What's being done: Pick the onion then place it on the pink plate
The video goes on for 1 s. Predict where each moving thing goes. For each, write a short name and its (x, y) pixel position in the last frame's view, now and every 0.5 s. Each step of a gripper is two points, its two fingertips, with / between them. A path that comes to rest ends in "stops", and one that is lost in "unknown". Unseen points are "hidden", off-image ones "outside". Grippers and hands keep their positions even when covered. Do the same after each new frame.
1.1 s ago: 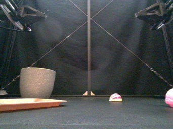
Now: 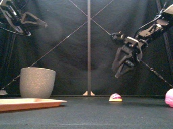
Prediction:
left gripper: (47, 25)/(46, 26) (46, 27)/(45, 29) (46, 29)/(45, 30)
right gripper: (113, 71)/(116, 77) (110, 88)/(116, 92) (114, 96)/(122, 97)

